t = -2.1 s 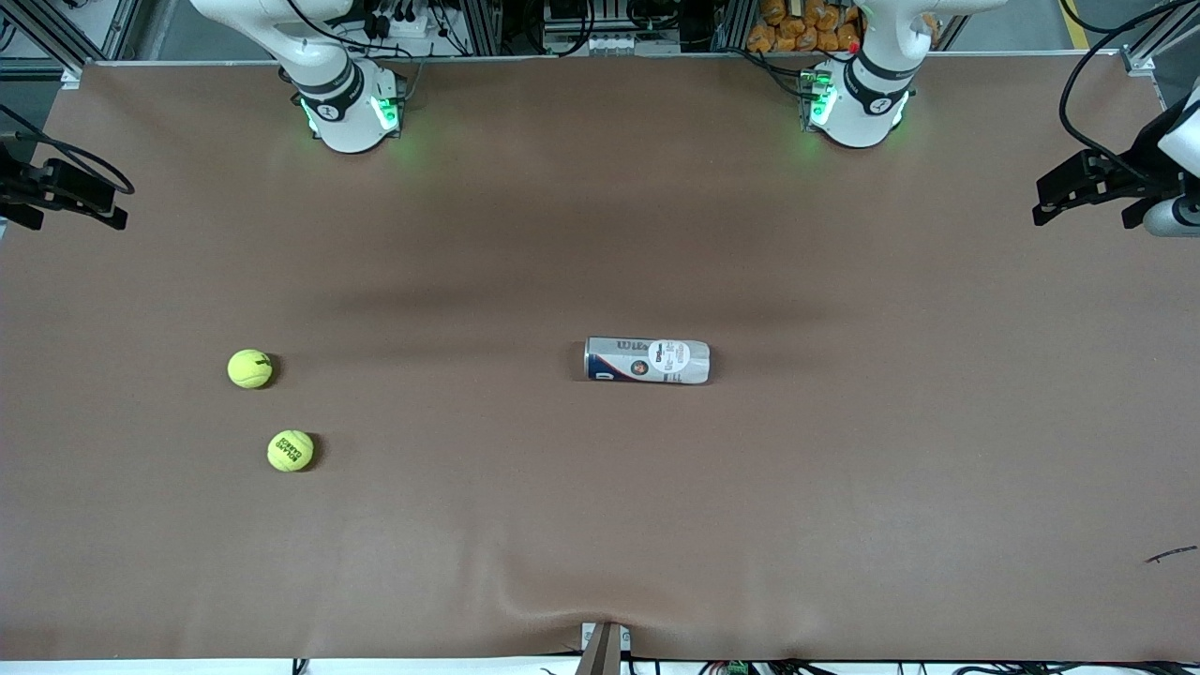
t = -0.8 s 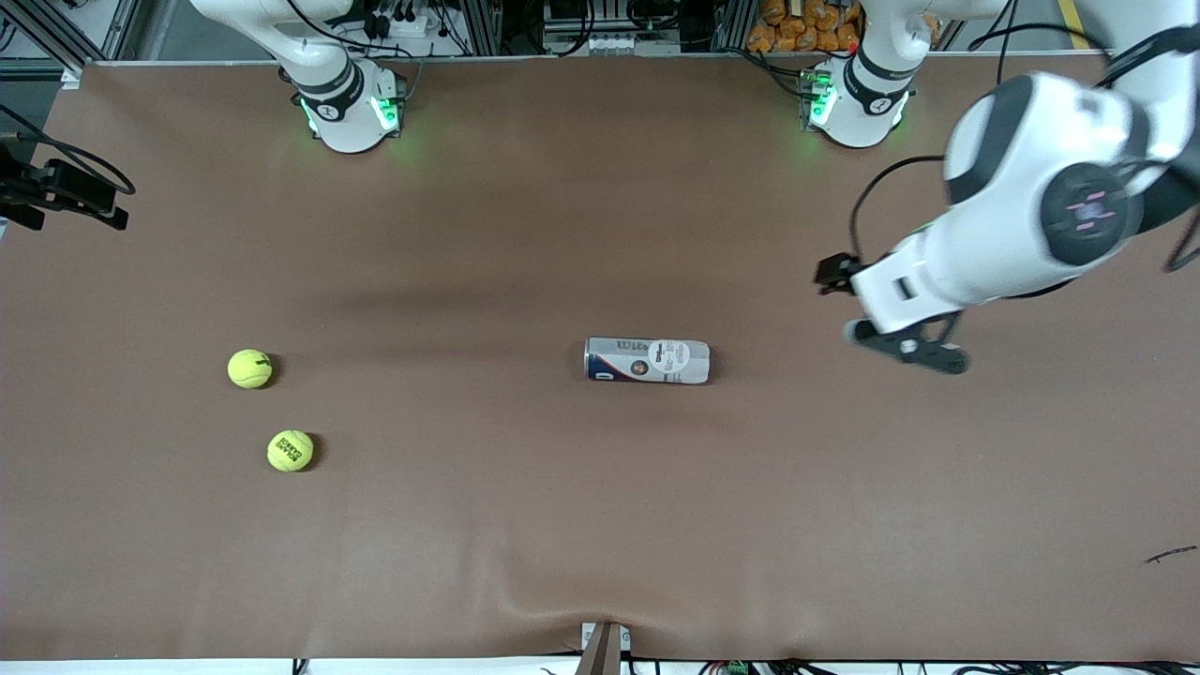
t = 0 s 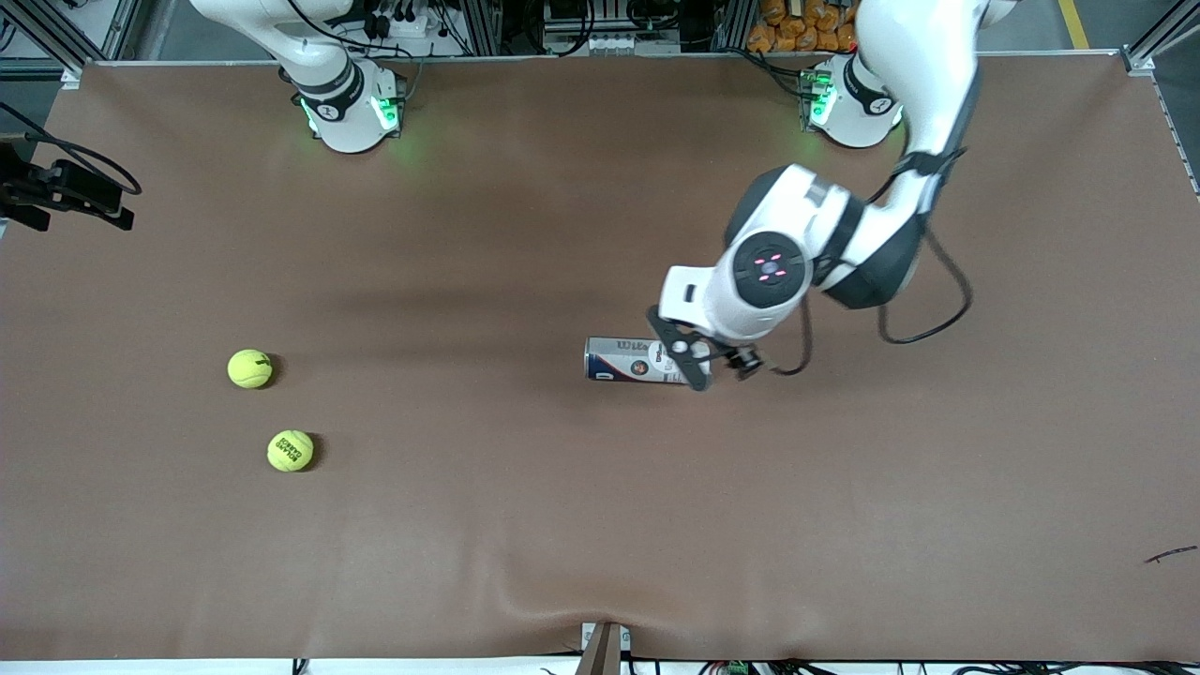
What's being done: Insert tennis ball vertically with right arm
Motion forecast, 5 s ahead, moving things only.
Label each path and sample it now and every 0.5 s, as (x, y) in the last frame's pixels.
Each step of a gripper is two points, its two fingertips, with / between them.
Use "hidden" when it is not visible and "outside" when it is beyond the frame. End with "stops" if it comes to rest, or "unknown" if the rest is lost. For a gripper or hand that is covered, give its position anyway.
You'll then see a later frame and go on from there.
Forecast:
white and blue tennis ball can: (647, 360) (647, 360) (647, 360) (647, 361) (647, 362) (646, 364) (638, 366) (620, 365) (586, 361) (563, 355) (546, 350)
robot's left gripper: (698, 313)/(730, 361) (669, 323)/(683, 374) (659, 334)/(664, 383) (656, 337)/(656, 384) (657, 341)/(656, 387) (657, 347)/(656, 385) (645, 346)/(642, 383) (643, 351)/(637, 392) (604, 352)/(597, 395) (579, 348)/(572, 391) (550, 346)/(545, 388)
robot's right gripper: (51, 224)/(129, 222) (55, 224)/(133, 222) (55, 224)/(133, 222) (56, 225)/(133, 223) (60, 233)/(137, 231) (83, 269)/(157, 268) (120, 305)/(187, 305) (176, 346)/(234, 347) (204, 364)/(256, 362) (215, 365)/(264, 362) (222, 365)/(271, 361)

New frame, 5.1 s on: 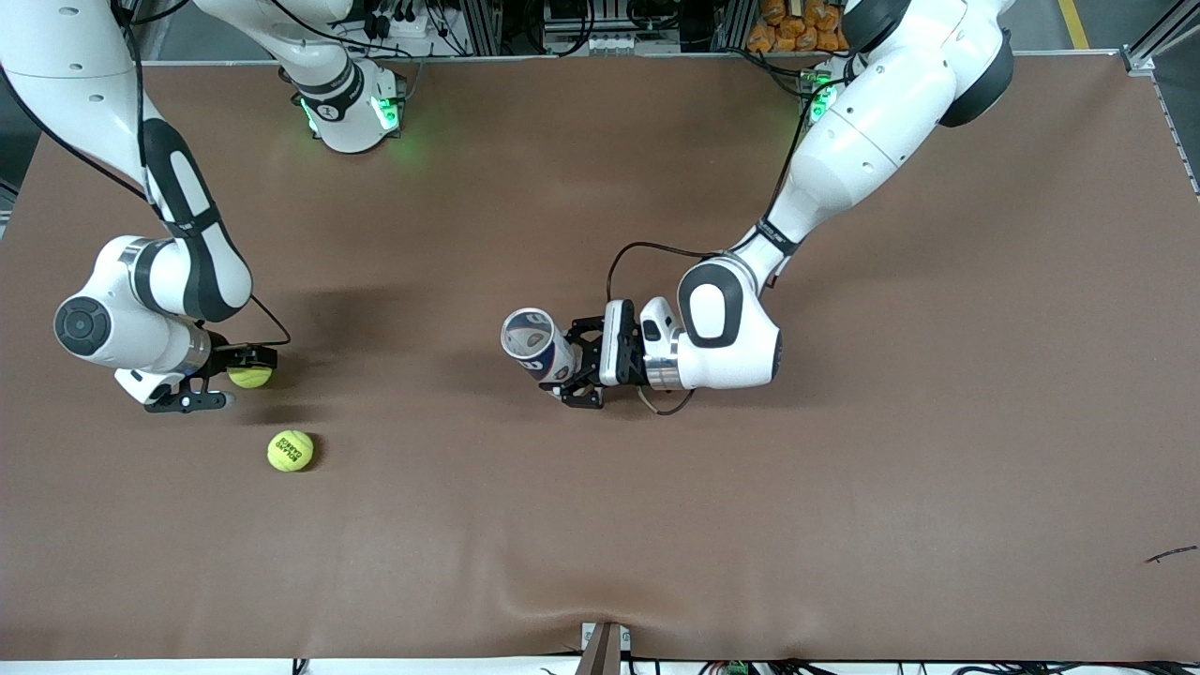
yellow tennis ball: (249, 369) (244, 373) (231, 371) (278, 356) (356, 337) (454, 324) (508, 325) (518, 323) (527, 337) (536, 355) (538, 358)
robot's left gripper: (545, 345)/(540, 386) (526, 336)/(523, 376) stops
robot's right gripper: (223, 366)/(270, 362) (222, 376)/(255, 374) (209, 374)/(242, 371) (238, 363)/(272, 359) (347, 332)/(384, 338) (445, 315)/(480, 331) (503, 313)/(536, 330) (499, 311)/(532, 330) (478, 313)/(526, 343) (346, 372)/(390, 407) (266, 435)/(317, 451)

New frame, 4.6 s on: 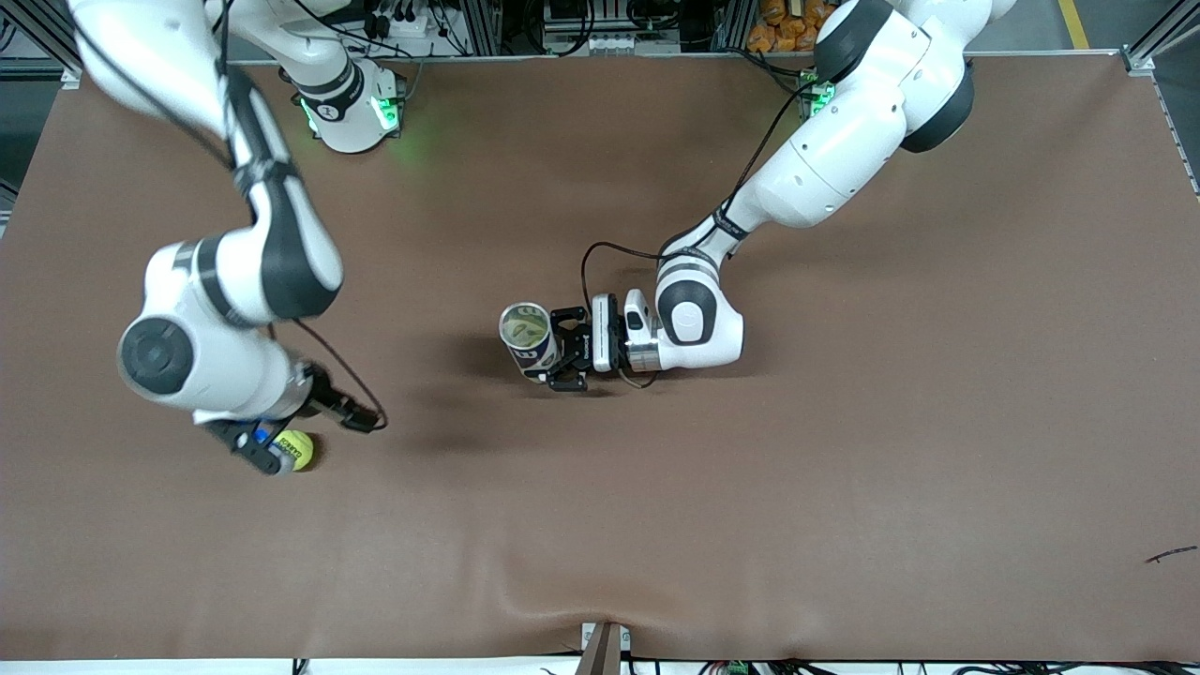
yellow tennis ball: (291, 450) (291, 450) (291, 450) (291, 450) (291, 450) (289, 453) (343, 424) (410, 386) (477, 341) (516, 313) (522, 314)
robot's right gripper: (327, 384)/(372, 416) (257, 442)/(310, 453) (245, 464)/(298, 466) (254, 452)/(305, 456) (262, 449)/(309, 453) (270, 450)/(304, 453) (283, 452)/(320, 454) (389, 387)/(426, 398) (467, 322)/(503, 340) (508, 295)/(543, 316) (505, 301)/(538, 322)

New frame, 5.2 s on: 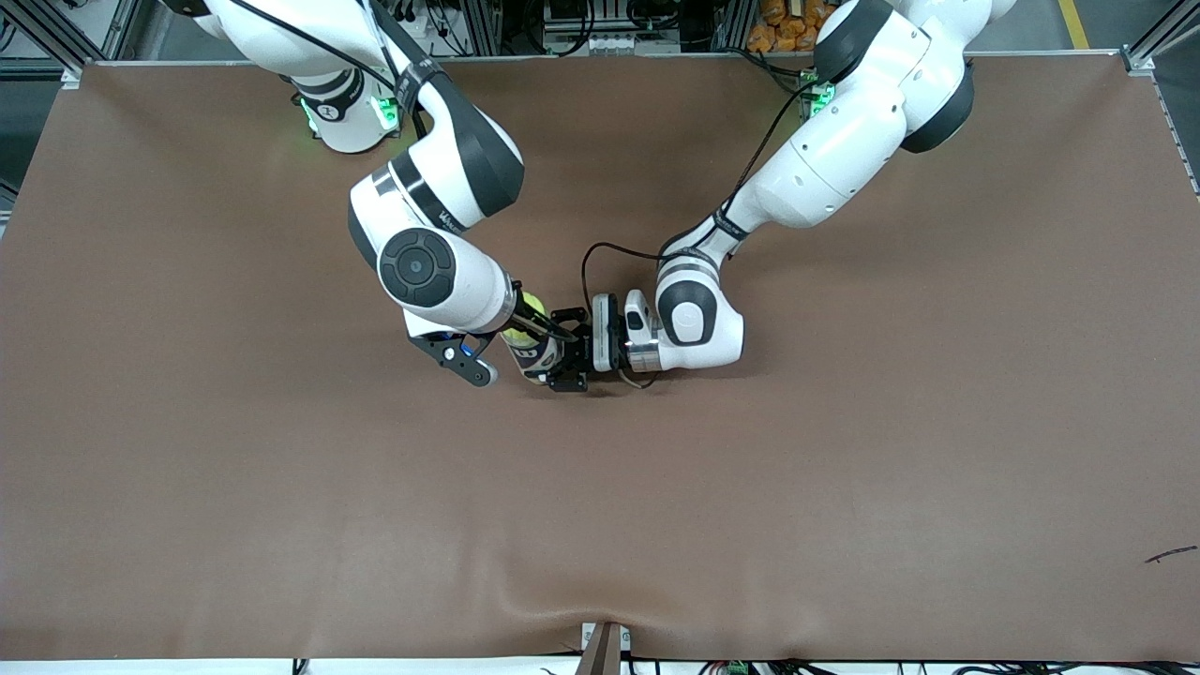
yellow tennis ball: (521, 317) (524, 320) (527, 324) (528, 329) (528, 334) stops
robot's left gripper: (525, 335)/(524, 374) (526, 335)/(525, 374) (526, 335)/(525, 374) (526, 335)/(525, 374) (528, 332)/(527, 377) (535, 335)/(535, 384) (549, 334)/(550, 383) (569, 323)/(570, 373) (616, 326)/(612, 378) (641, 331)/(635, 383) (694, 345)/(687, 399)
robot's right gripper: (504, 304)/(538, 325) (495, 303)/(542, 334) (480, 313)/(526, 346) (474, 292)/(521, 325) (470, 293)/(518, 326) (378, 336)/(432, 362) (272, 358)/(336, 365) (229, 319)/(296, 320) (155, 298)/(225, 291) (53, 254)/(128, 247) (45, 234)/(117, 231)

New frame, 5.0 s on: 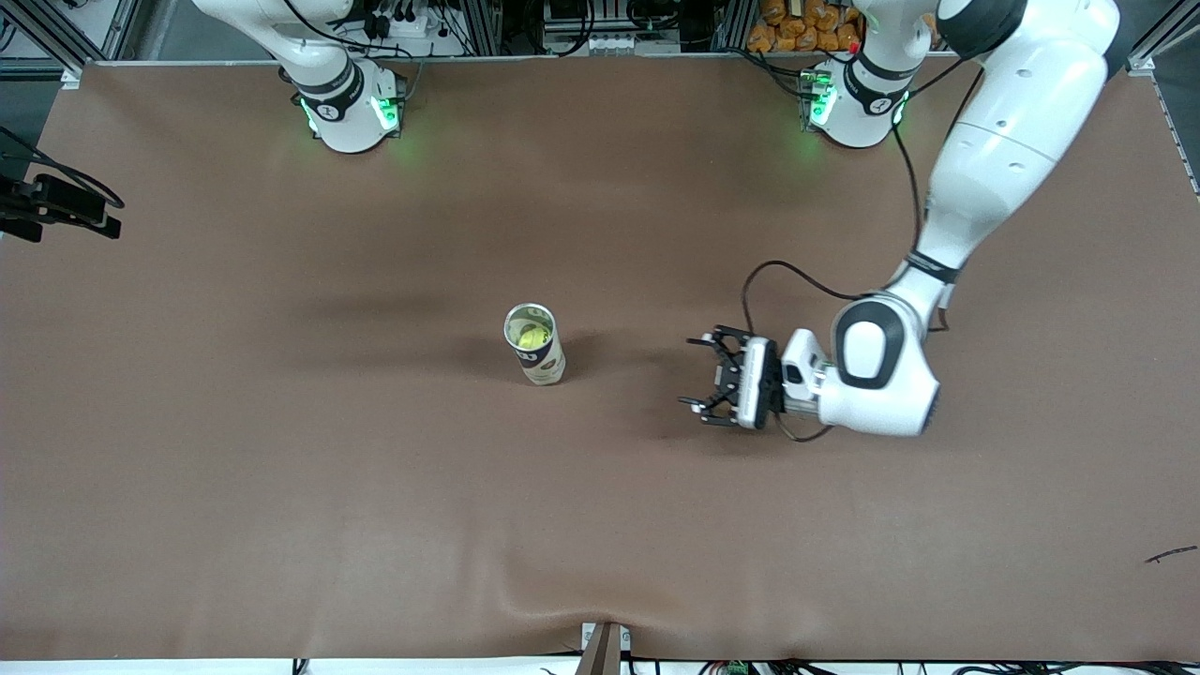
robot's left gripper: (689, 344)/(681, 397) (761, 343)/(759, 399) (812, 309)/(836, 363) (867, 281)/(919, 321) (901, 231)/(972, 243) (987, 208)/(1063, 210) (987, 206)/(1061, 206) (995, 216)/(1068, 214) (1005, 231)/(1076, 223) (1006, 225)/(1079, 218) (1011, 223)/(1087, 220)
robot's right gripper: (43, 234)/(116, 231) (45, 236)/(116, 233) (32, 238)/(104, 236) (34, 238)/(106, 237) (34, 238)/(106, 237) (32, 240)/(104, 239) stops

